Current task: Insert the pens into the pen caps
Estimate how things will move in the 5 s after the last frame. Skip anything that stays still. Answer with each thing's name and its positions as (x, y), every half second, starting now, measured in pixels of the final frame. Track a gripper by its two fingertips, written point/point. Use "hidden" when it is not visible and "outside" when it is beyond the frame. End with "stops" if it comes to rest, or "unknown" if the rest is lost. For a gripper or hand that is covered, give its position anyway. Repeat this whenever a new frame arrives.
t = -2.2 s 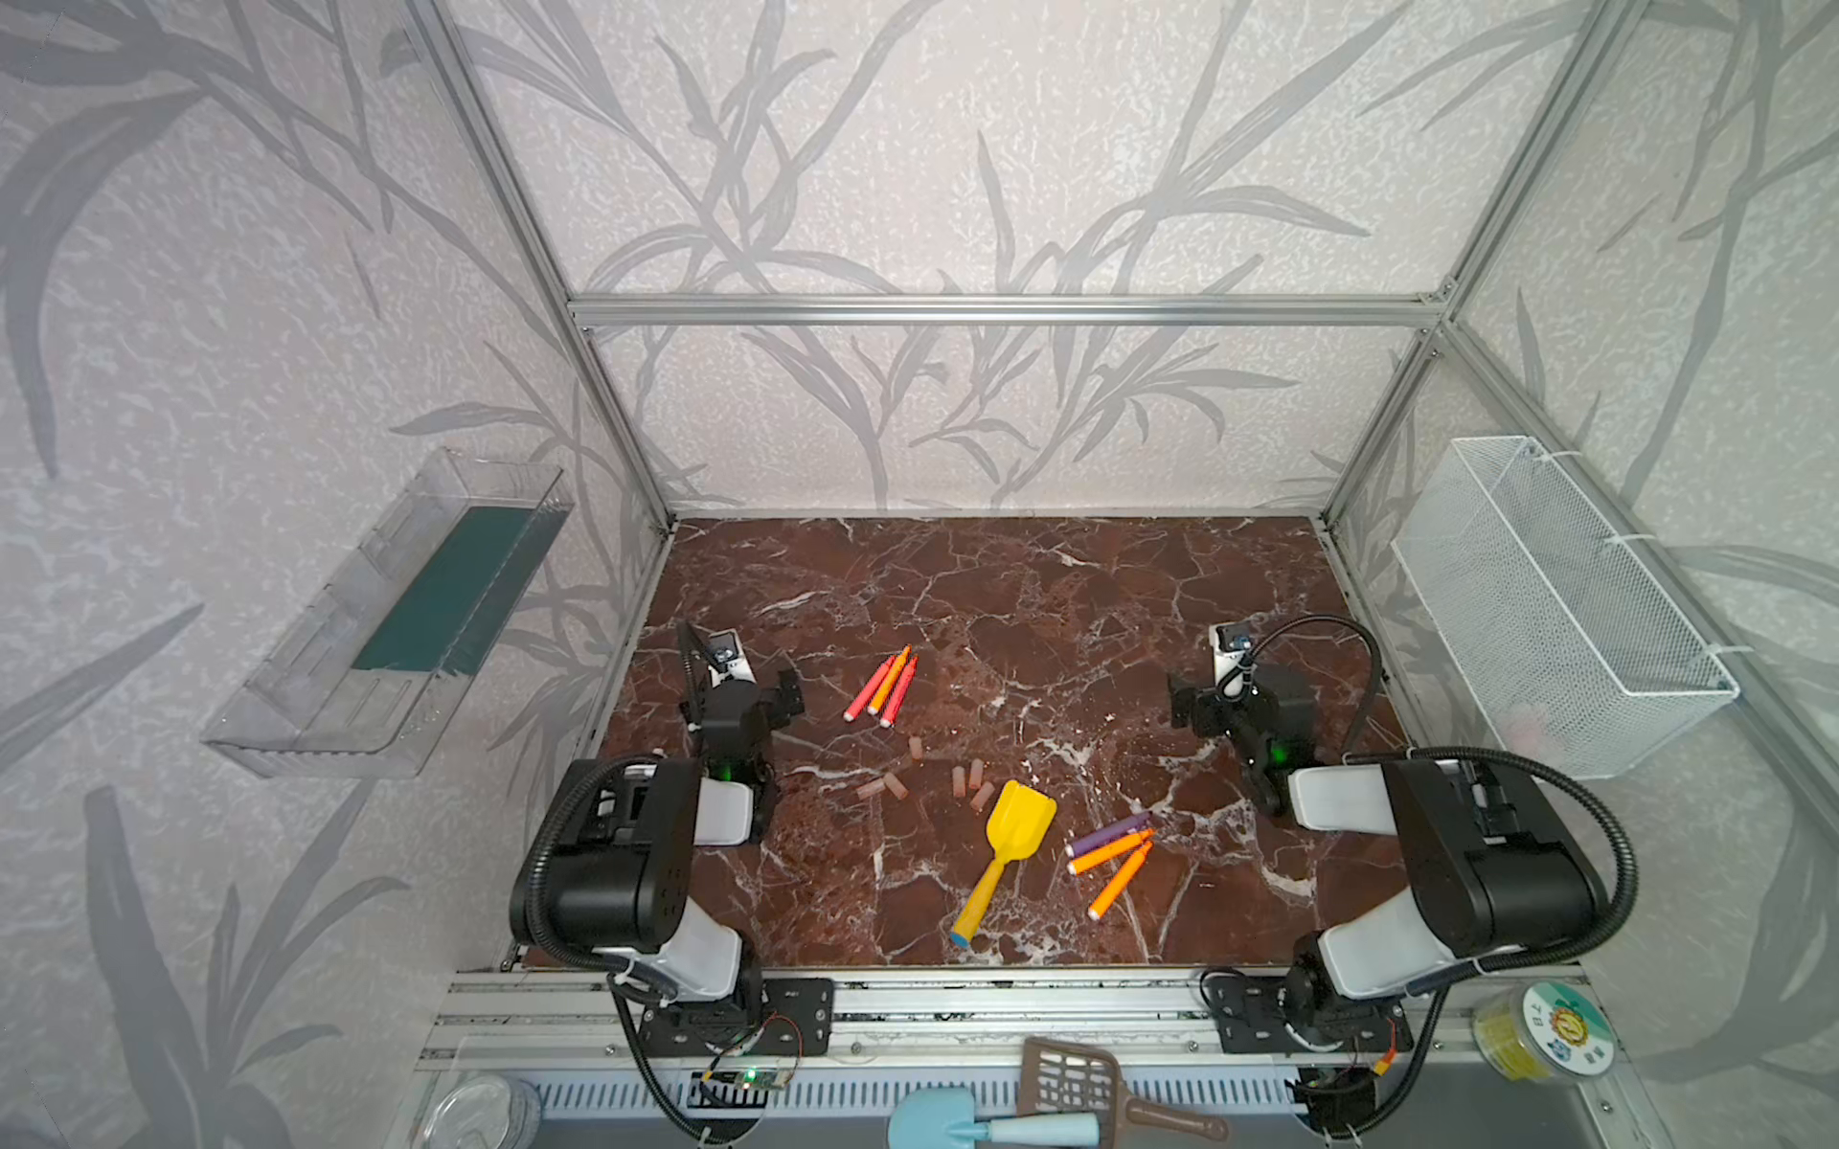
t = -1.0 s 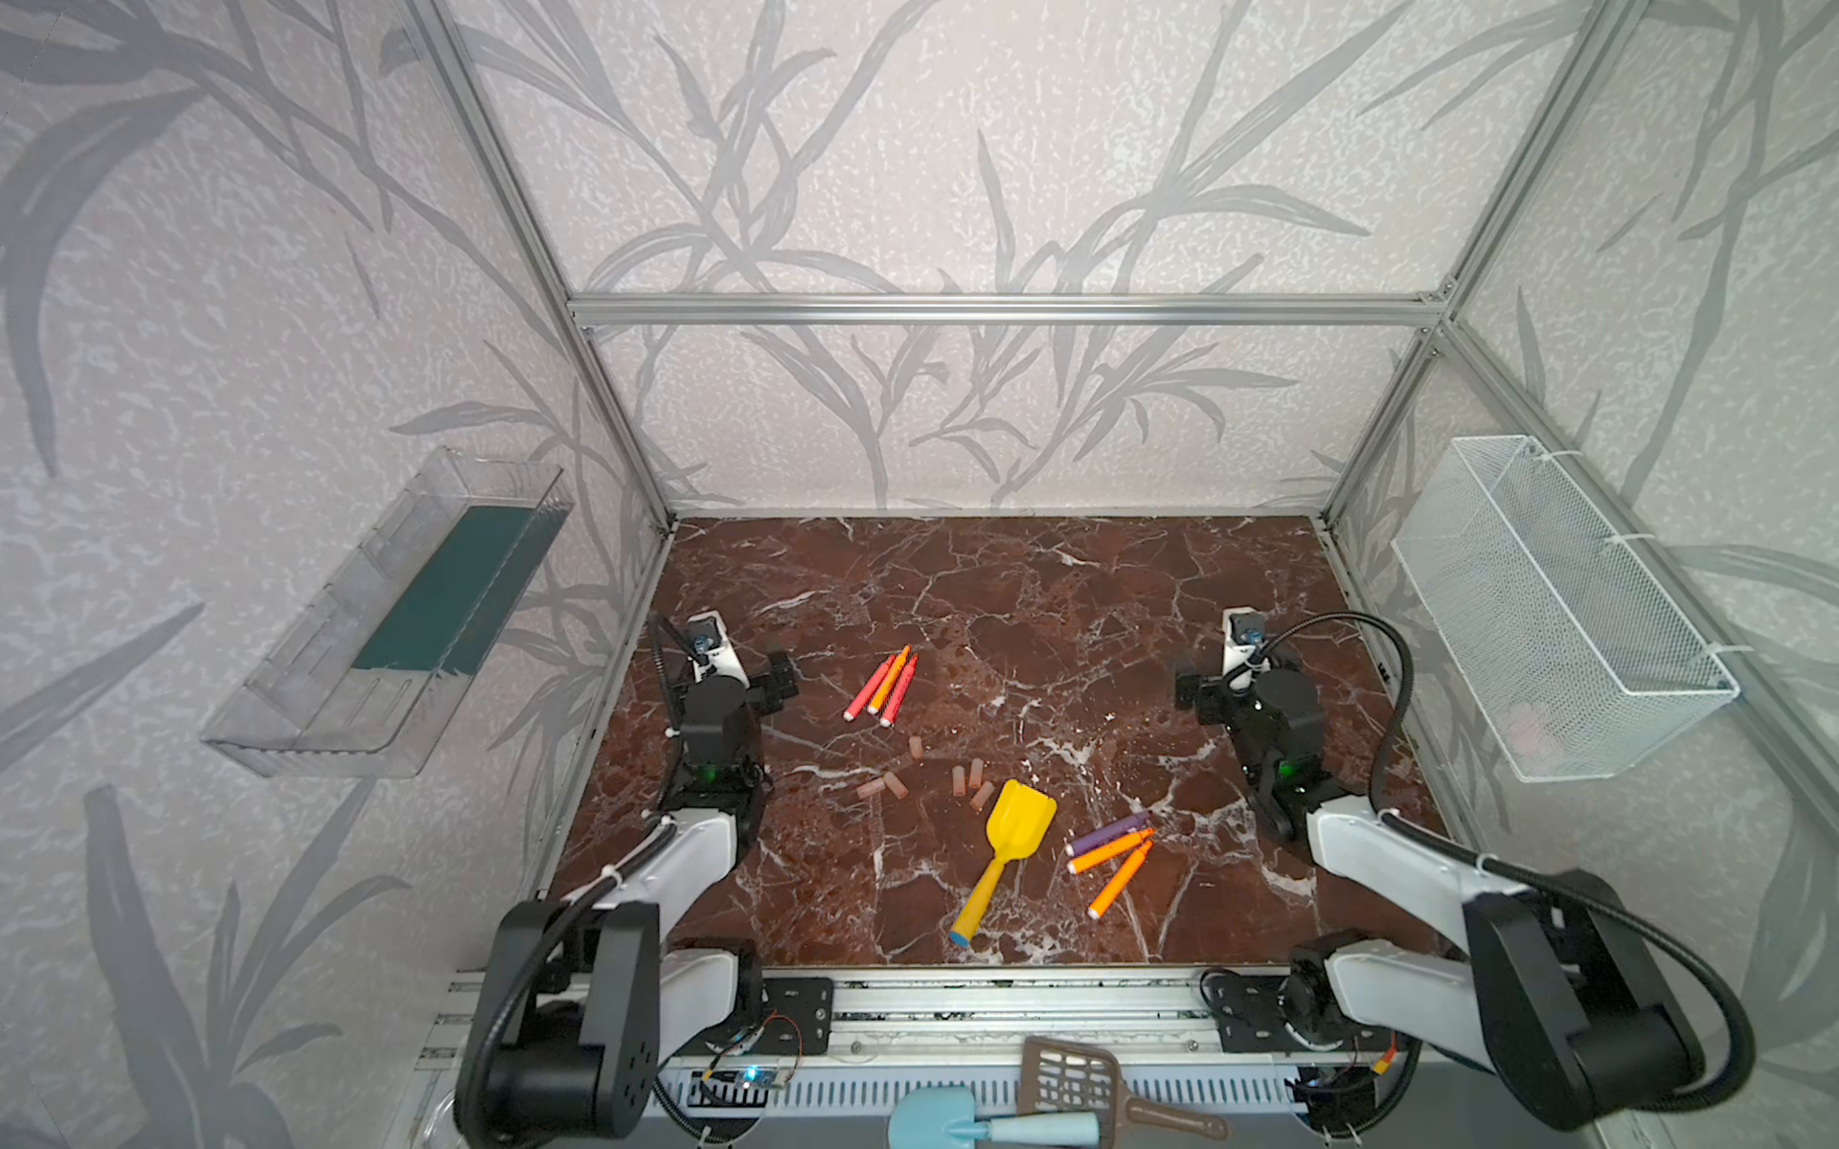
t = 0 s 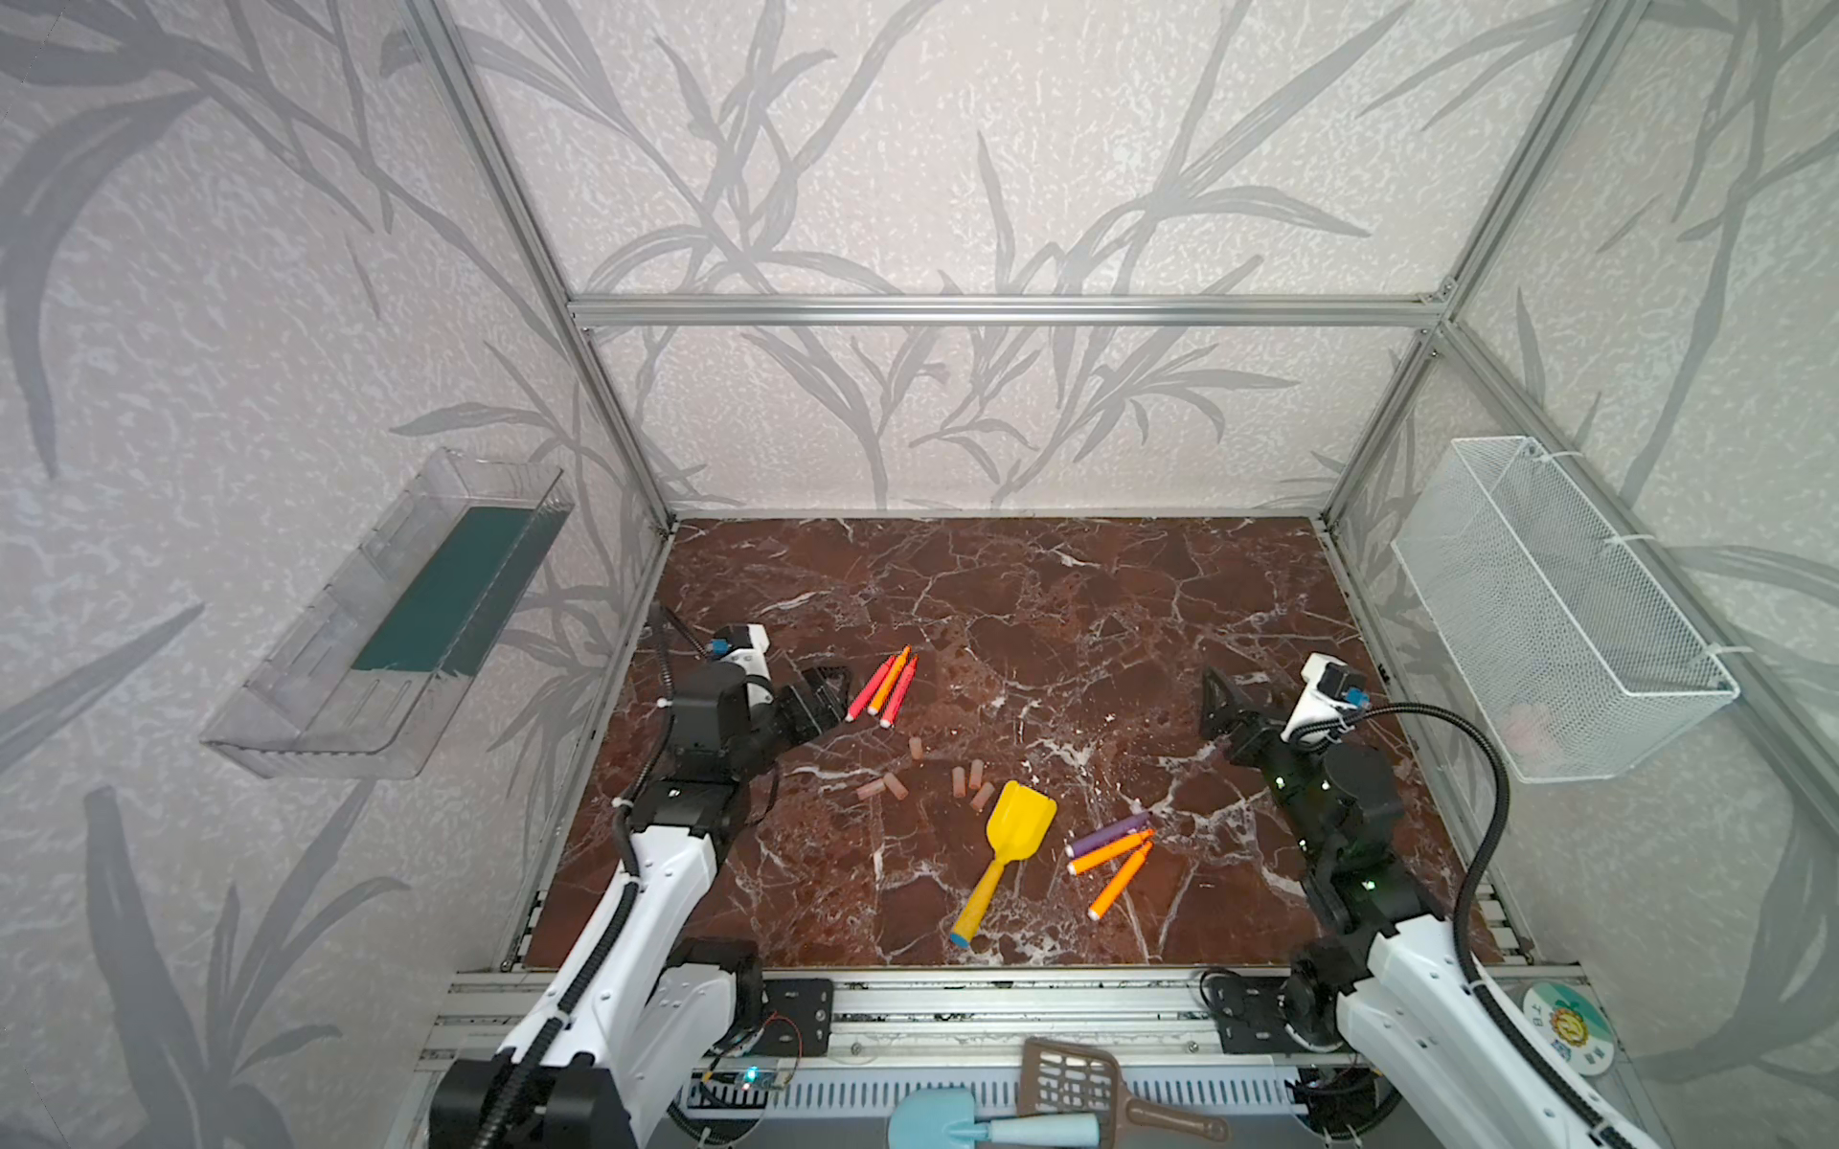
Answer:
pink highlighter pen: (897, 692) (897, 692) hidden hidden hidden (897, 692) (940, 690) (983, 688) (1026, 687) (1046, 710) (1057, 723)
robot's left gripper: (809, 694)/(854, 674) (862, 724)/(897, 720) (890, 718)/(914, 718) (884, 710)/(920, 711) (898, 705)/(925, 707) (909, 703)/(916, 703) (920, 675)/(927, 674) (940, 648)/(946, 647) (1015, 716)/(1021, 720) (1047, 743)/(1053, 749) (1045, 744)/(1051, 750)
robot's right gripper: (1211, 669)/(1272, 681) (1209, 684)/(1262, 702) (1206, 668)/(1256, 686) (1202, 669)/(1253, 686) (1201, 670)/(1251, 686) (1194, 670)/(1247, 686) (1143, 644)/(1182, 660) (1103, 652)/(1133, 663) (1054, 689)/(1081, 690) (1072, 683)/(1095, 685) (1049, 691)/(1059, 695)

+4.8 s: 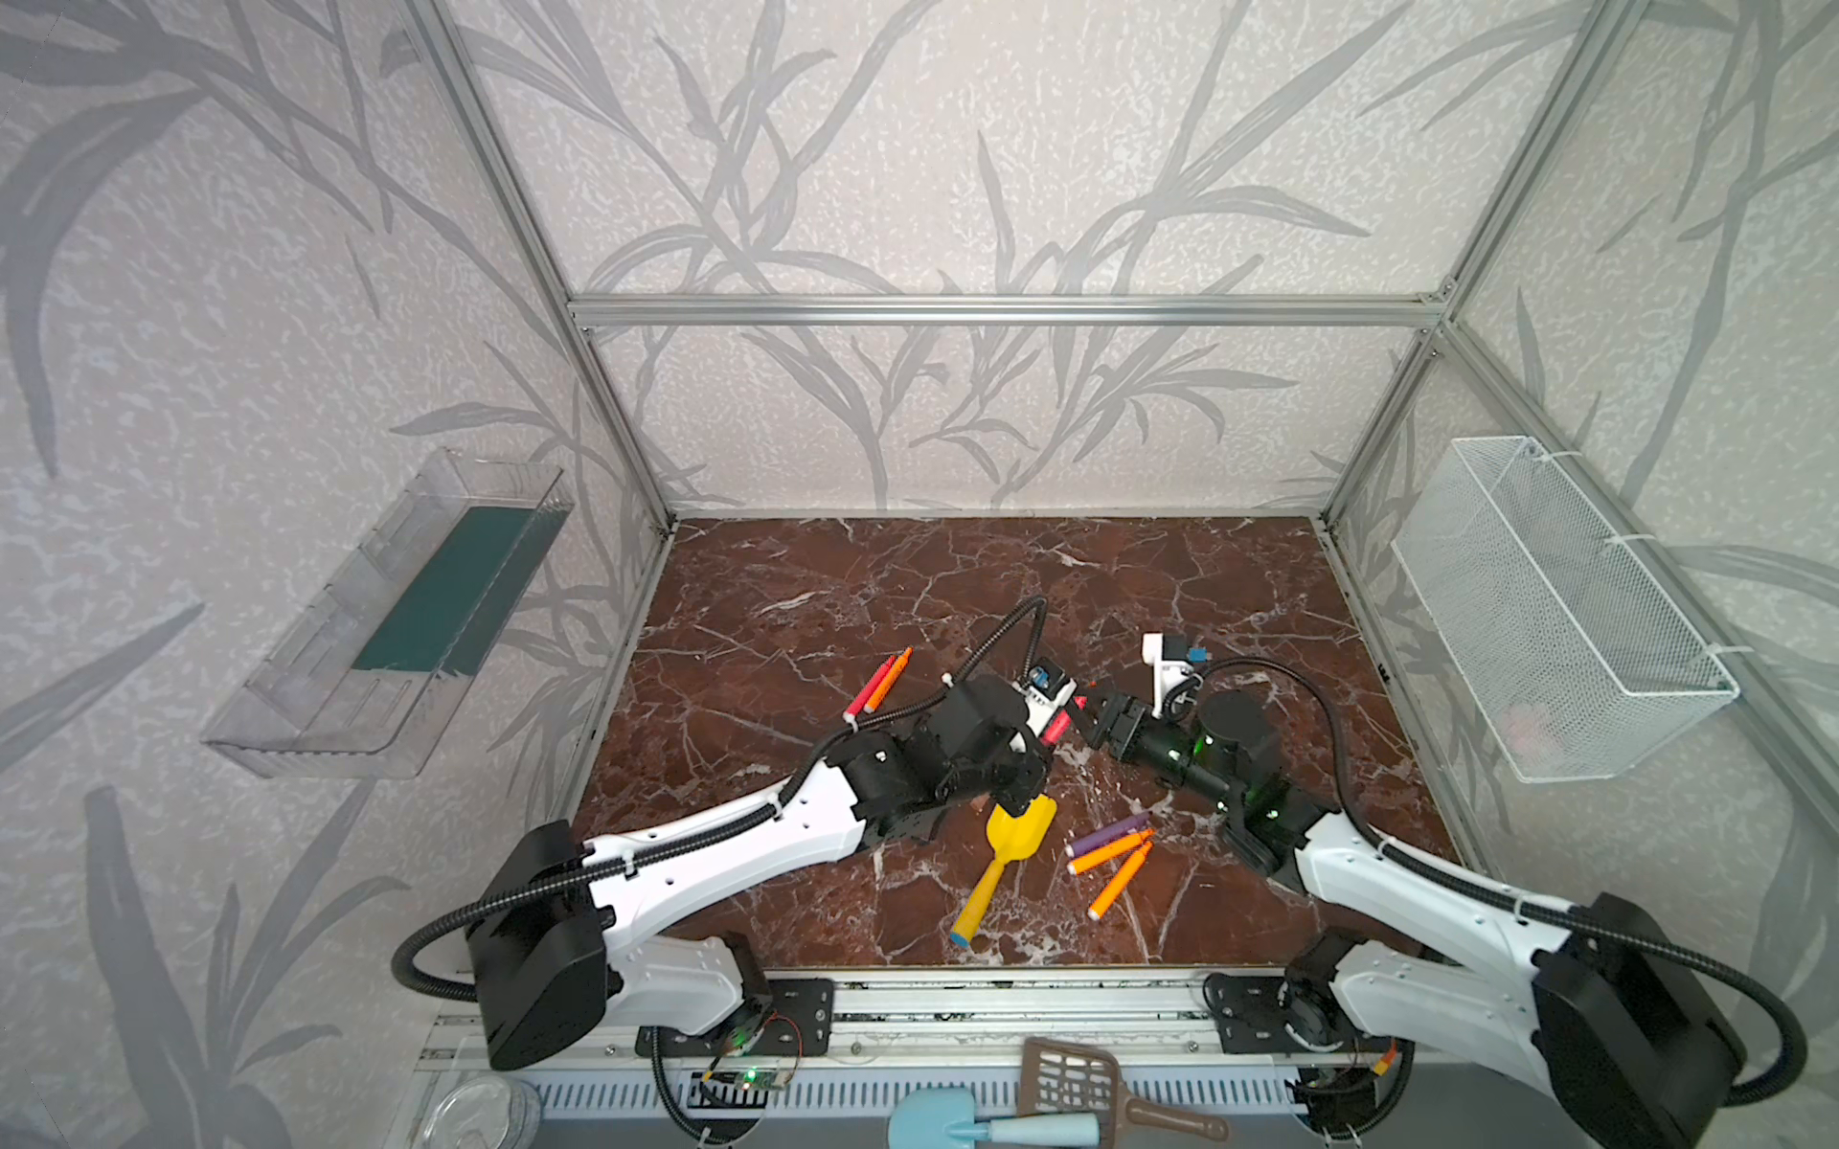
pink highlighter pen: (1057, 724) (1057, 721) (1057, 727) hidden hidden (888, 655) (856, 647) (835, 652) stops
robot's left gripper: (1048, 743)/(1054, 748) (1044, 742)/(1050, 747) (1035, 732)/(1058, 753) (1037, 740)/(1054, 757) (1043, 747)/(1050, 754) (936, 683)/(945, 686) (873, 659)/(882, 659) (850, 664)/(859, 662) stops
robot's right gripper: (1059, 693)/(1077, 700) (1043, 692)/(1046, 694) (1032, 710)/(1034, 713) (1025, 709)/(1026, 711) (1025, 712)/(1026, 714) (1042, 685)/(1065, 696) (979, 727)/(1017, 713) (900, 747)/(939, 723) (887, 743)/(921, 722) (885, 726)/(908, 714) (896, 721)/(903, 718)

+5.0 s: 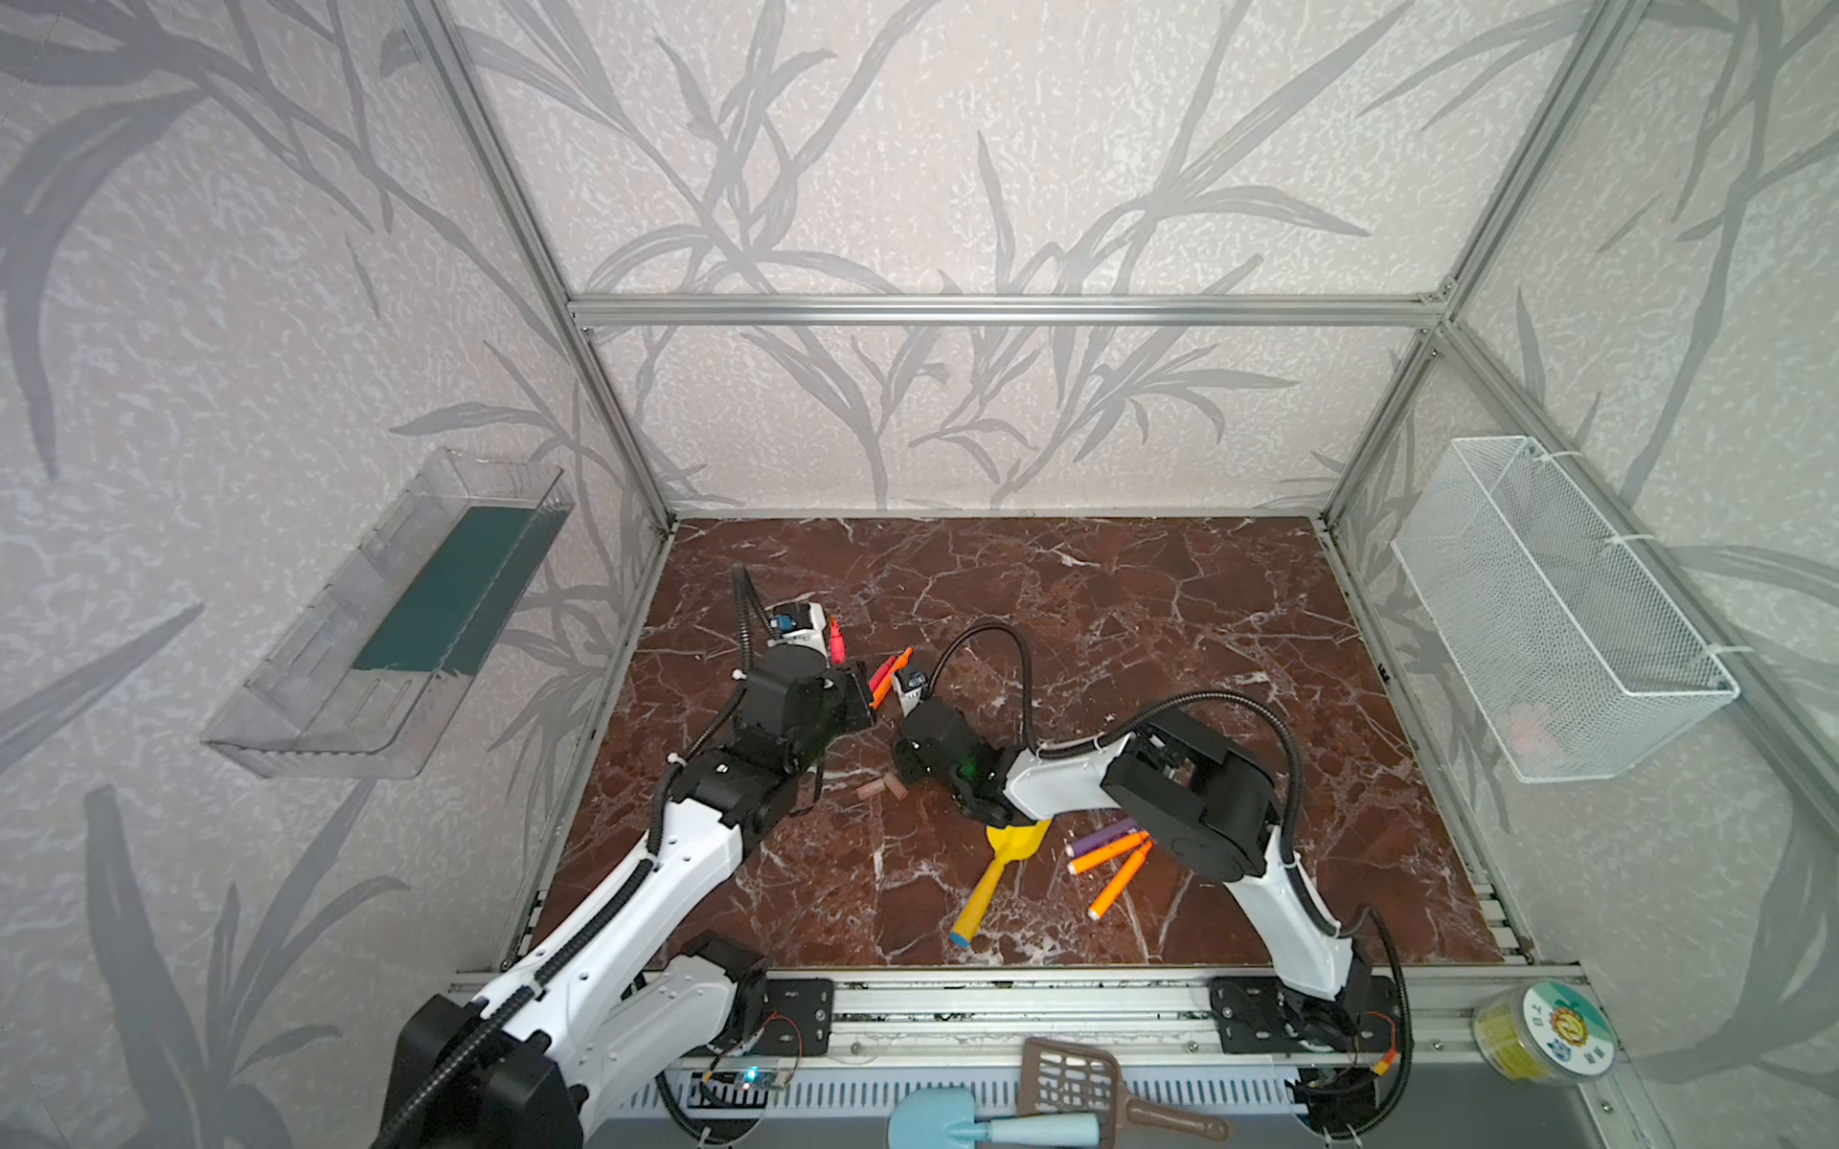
pink highlighter pen: (839, 655) (865, 649) (1031, 796) (1046, 796) (1061, 796) (1063, 793) (1065, 791) (1066, 789) (1066, 786) stops
robot's left gripper: (856, 667)/(865, 665) (891, 673)/(899, 672) (1037, 820)/(1045, 825) (1061, 820)/(1068, 827) (1061, 816)/(1069, 823) (1073, 802)/(1081, 809) (1072, 801)/(1079, 808) (1069, 798)/(1077, 805) stops
robot's right gripper: (896, 722)/(902, 718) (990, 670)/(998, 668) (1088, 682)/(1093, 681) (1089, 698)/(1093, 698) (1069, 707)/(1072, 707) (1056, 710)/(1058, 711) (1060, 709)/(1062, 709) (1058, 708)/(1061, 708) (1058, 709)/(1060, 710) (1051, 715)/(1054, 715) (1037, 719)/(1039, 719)

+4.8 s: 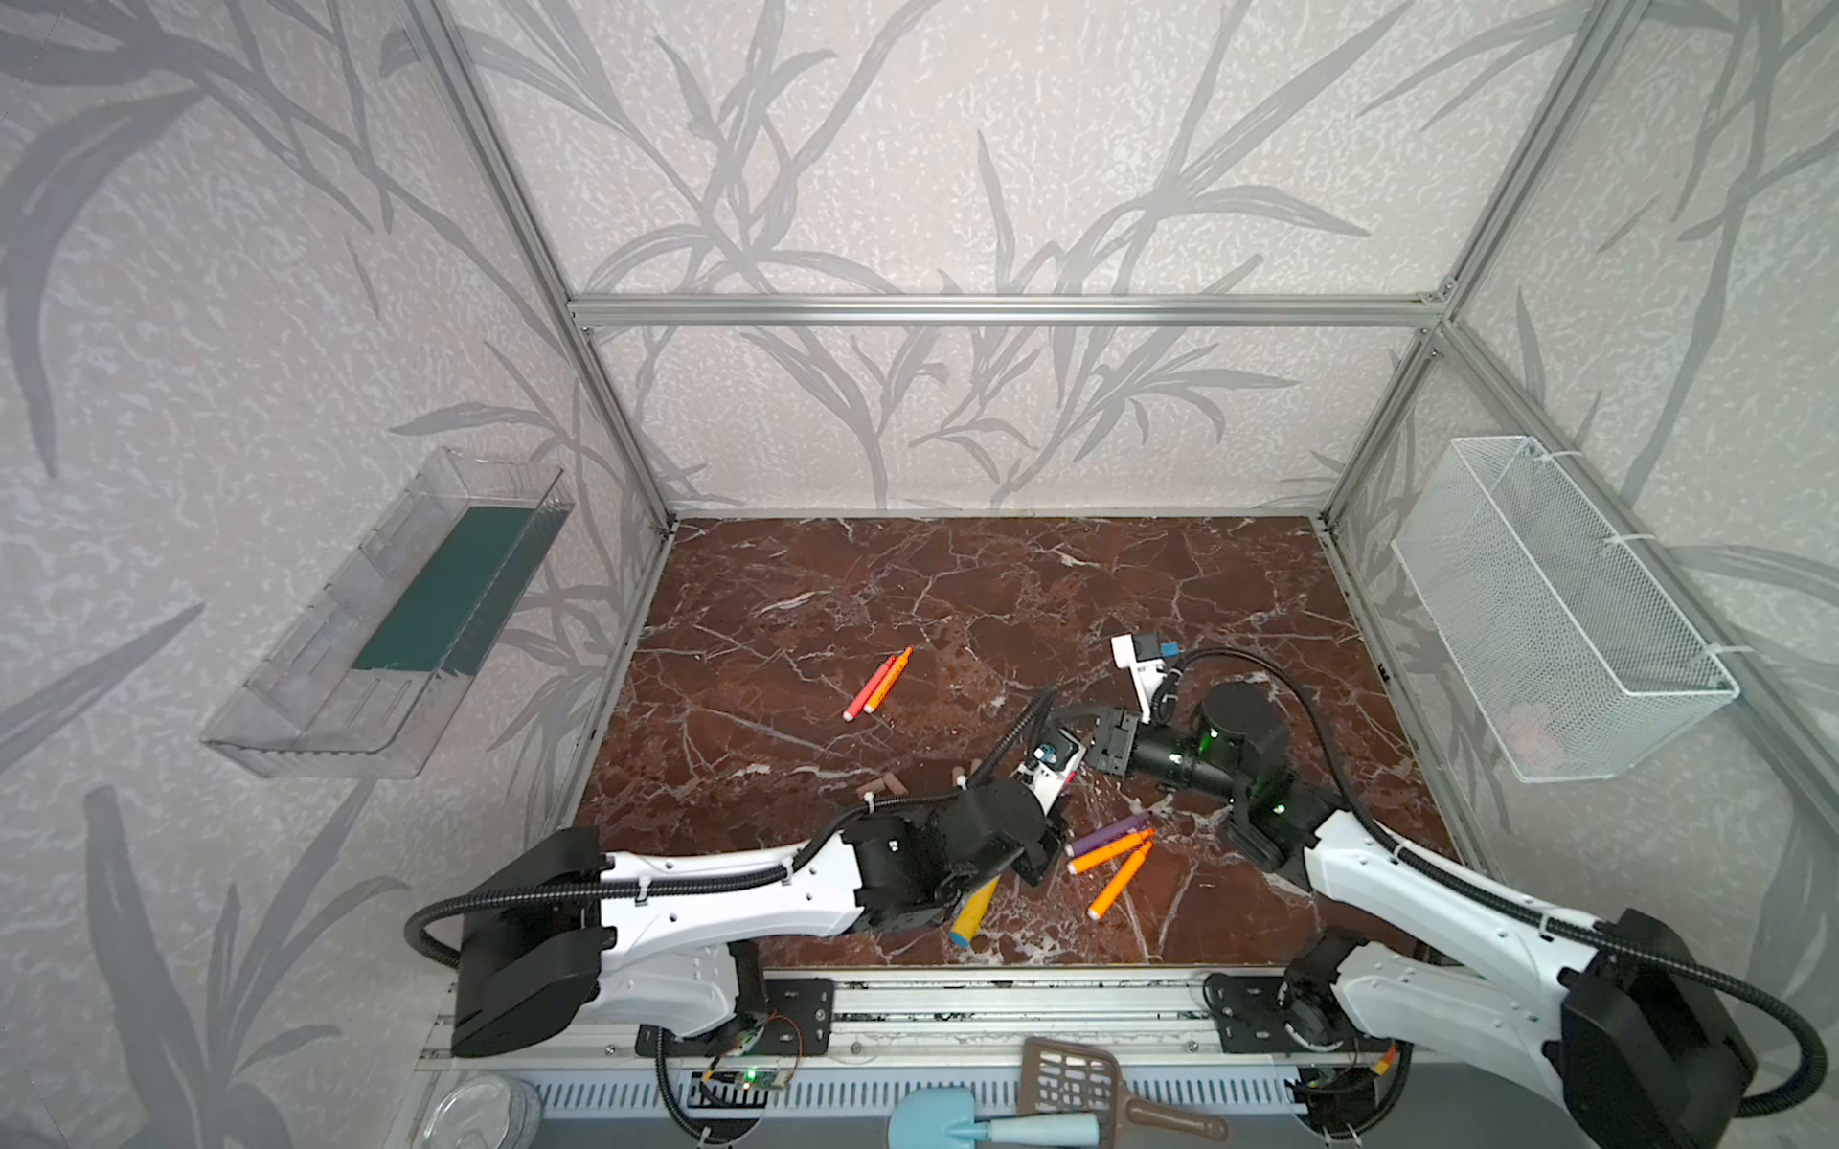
robot's left gripper: (1064, 792)/(1072, 799) (1058, 784)/(1066, 791) (1076, 784)/(1084, 792) (1088, 777)/(1096, 785) (1085, 779)/(1093, 787) (1085, 780)/(1093, 788) (1071, 776)/(1078, 784) (1044, 759)/(1051, 767) (1051, 781)/(1057, 788) (1038, 776)/(1045, 783) (1061, 800)/(1067, 809)

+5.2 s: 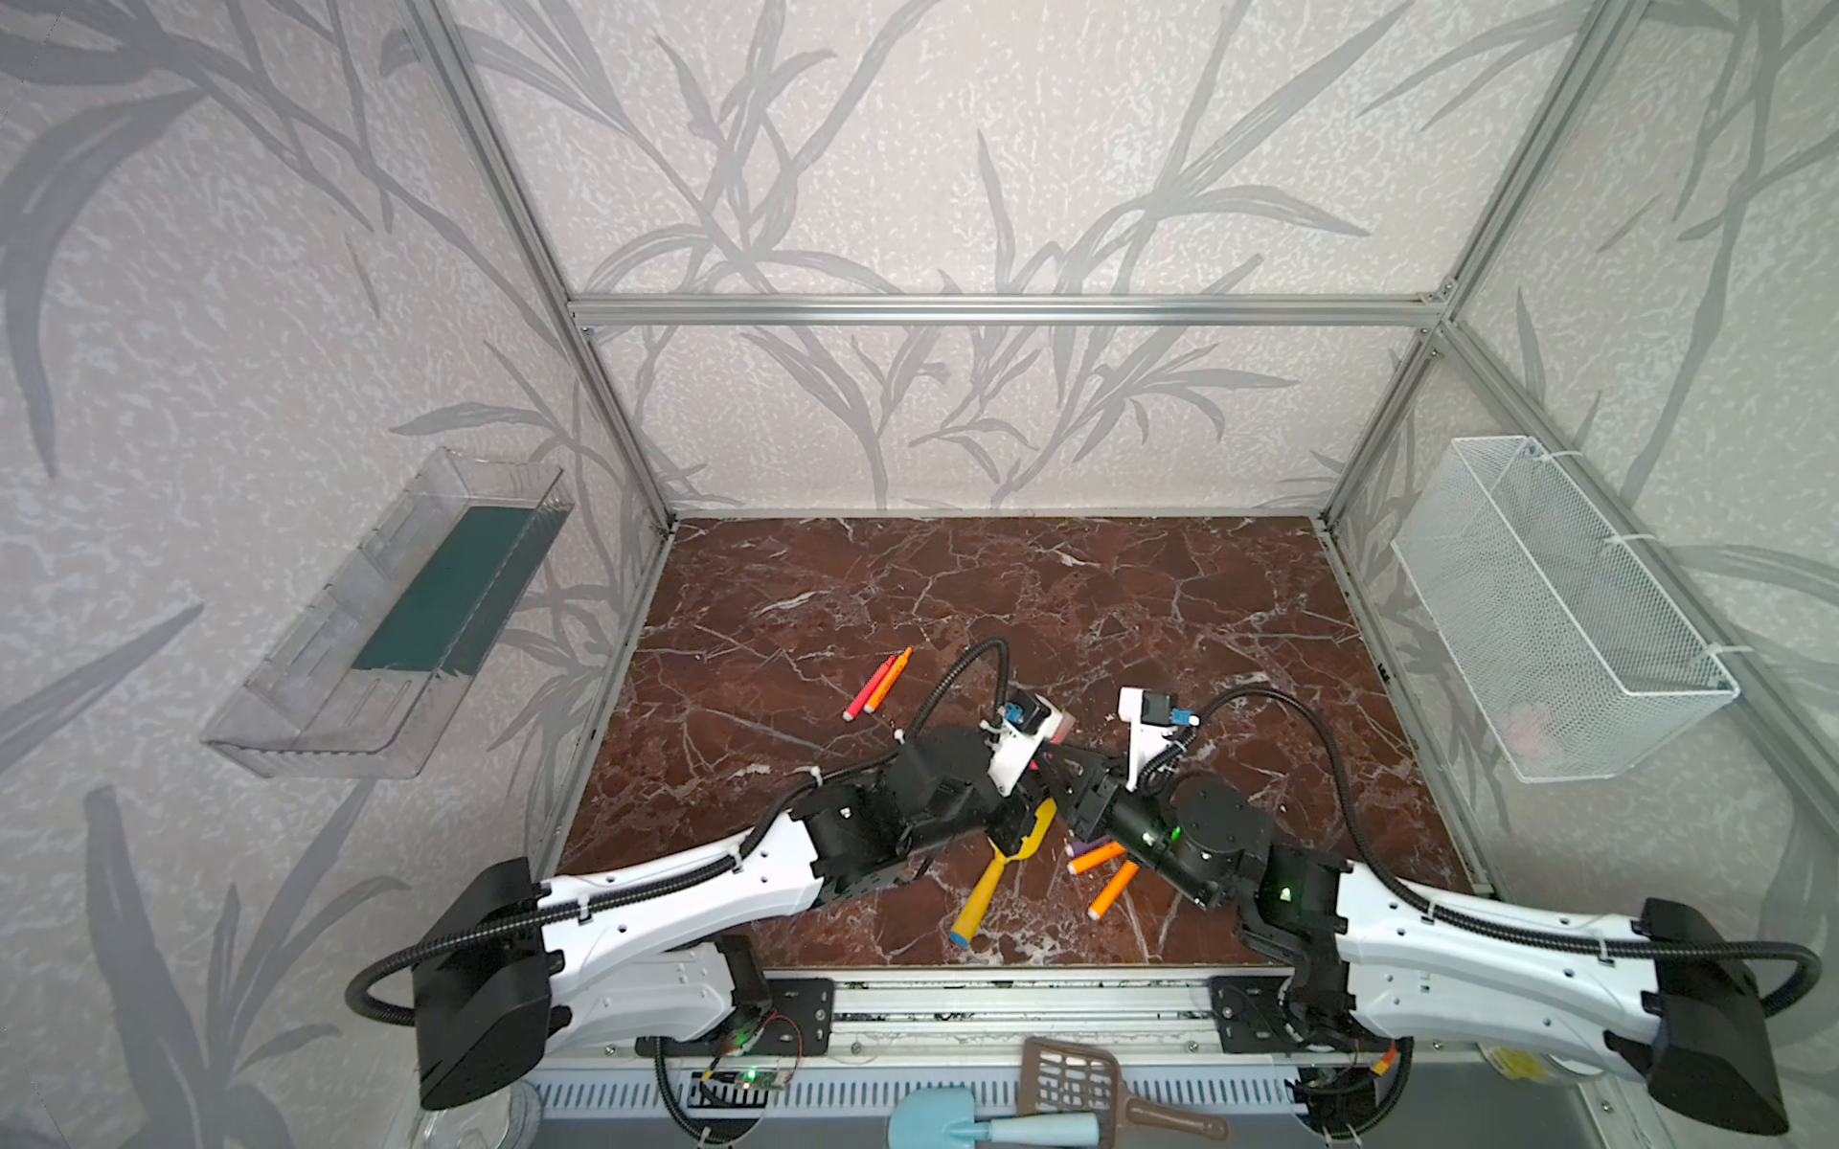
pink highlighter pen: (1043, 744) (1041, 745) (1043, 747) (1079, 766) (1099, 765) stops
translucent pink pen cap: (1057, 724) (1057, 722) (1060, 724) (1093, 730) (1115, 727) hidden hidden hidden (1115, 721) stops
robot's left gripper: (1056, 768)/(1063, 775) (1057, 771)/(1064, 777) (1061, 775)/(1068, 782) (1052, 749)/(1091, 786) (987, 714)/(1036, 734) (947, 722)/(998, 736) (910, 728)/(962, 737) (854, 732)/(902, 732) (851, 713)/(895, 713) (864, 697)/(902, 697) (871, 697)/(902, 699)
robot's right gripper: (1035, 747)/(1043, 745) (1029, 748)/(1042, 745) (1032, 745)/(1038, 744) (1088, 740)/(1095, 740) (1101, 715)/(1108, 717) (1094, 716)/(1101, 718) (1092, 713)/(1100, 716) (1096, 715)/(1106, 718) (1118, 697)/(1149, 705) (1201, 688)/(1247, 702) (1201, 690)/(1247, 705)

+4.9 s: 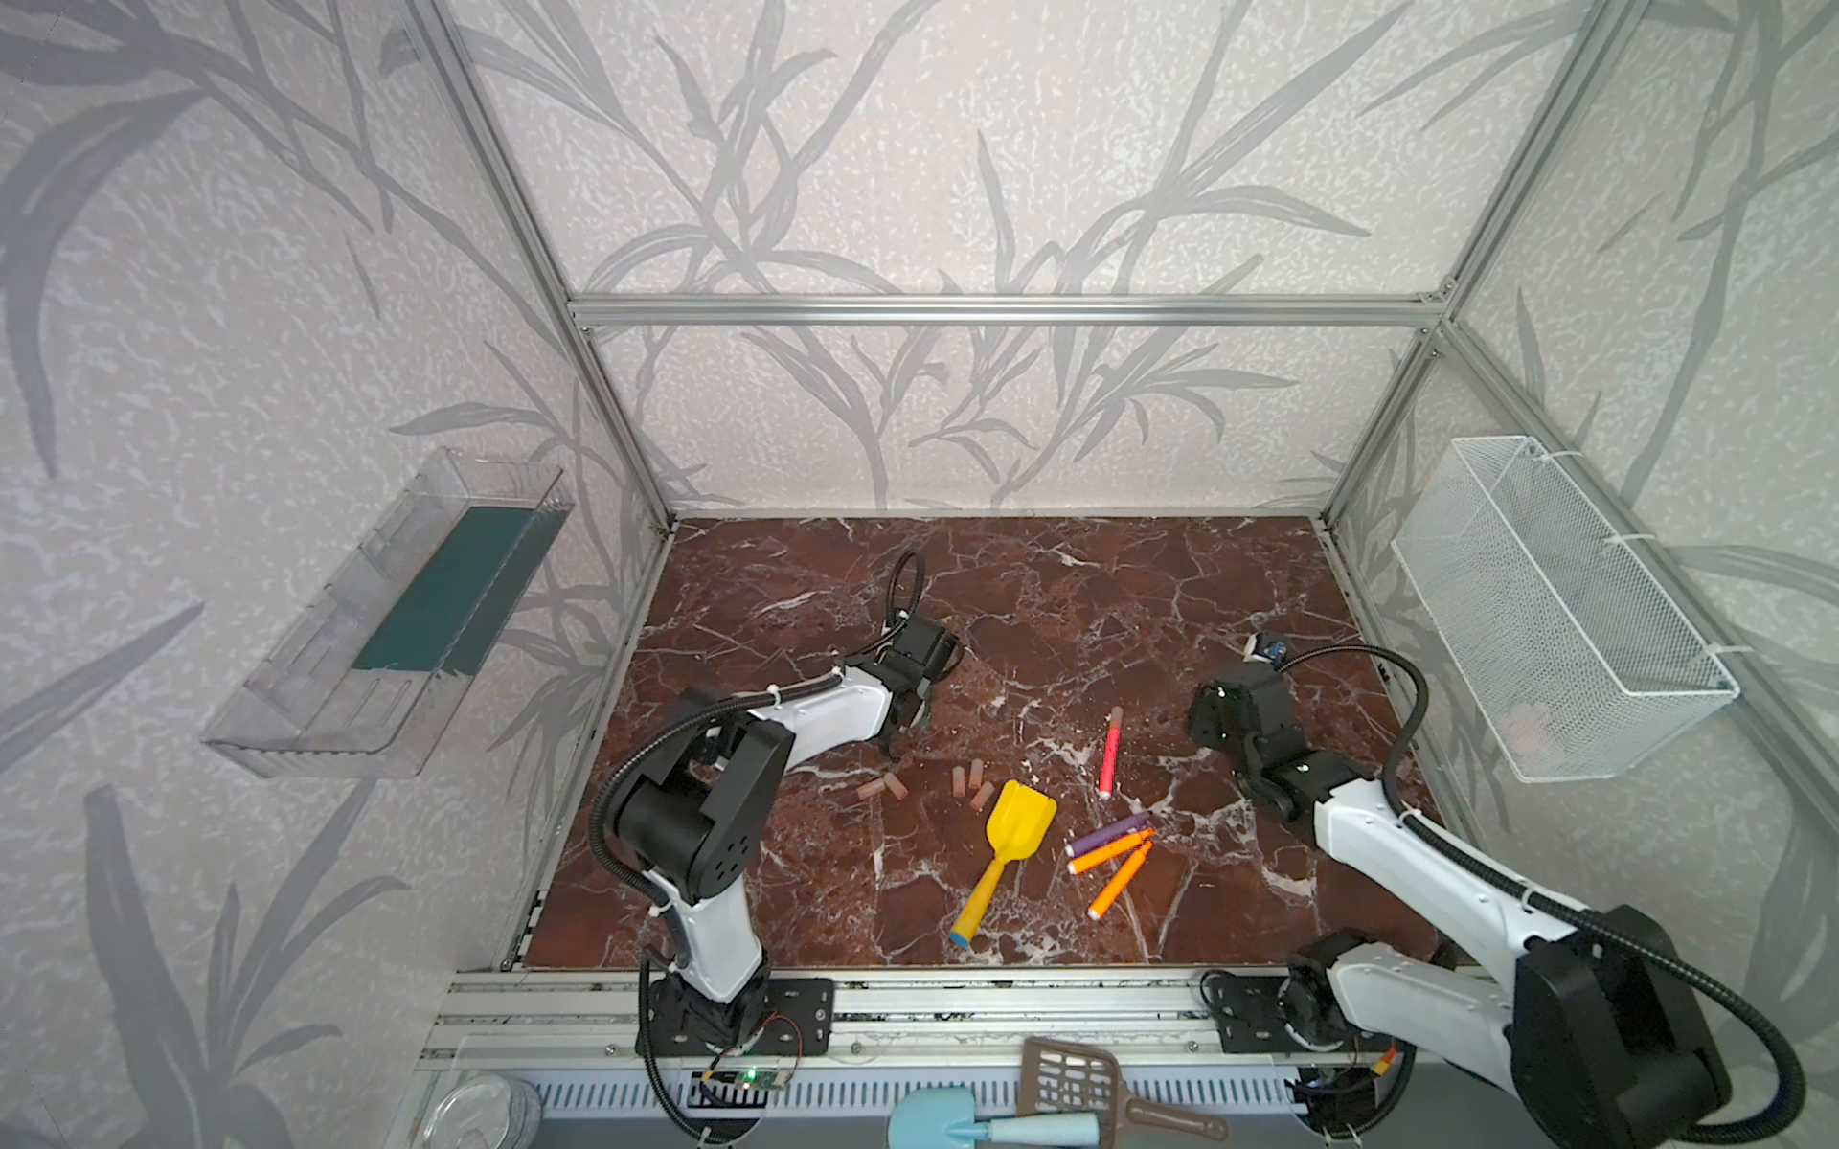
orange highlighter pen: hidden hidden hidden hidden hidden hidden (1020, 694) (1037, 703) (1056, 721) (1067, 728) (1078, 730)
robot's left gripper: (872, 695)/(903, 696) (872, 696)/(903, 698) (888, 692)/(906, 694) (897, 691)/(906, 692) (915, 709)/(922, 709) (991, 727)/(998, 728) (1005, 725)/(1012, 727) (1029, 736)/(1036, 739) (1059, 762)/(1065, 765) (1063, 760)/(1070, 763) (1076, 767)/(1082, 770)
robot's right gripper: (1201, 690)/(1247, 705) (1201, 690)/(1247, 705) (1201, 690)/(1247, 705) (1200, 690)/(1246, 705) (1178, 695)/(1217, 708) (1105, 717)/(1137, 723) (1084, 717)/(1115, 723) (1052, 715)/(1081, 717) (1048, 705)/(1072, 706) (1061, 703)/(1067, 704) (1052, 713)/(1058, 714)

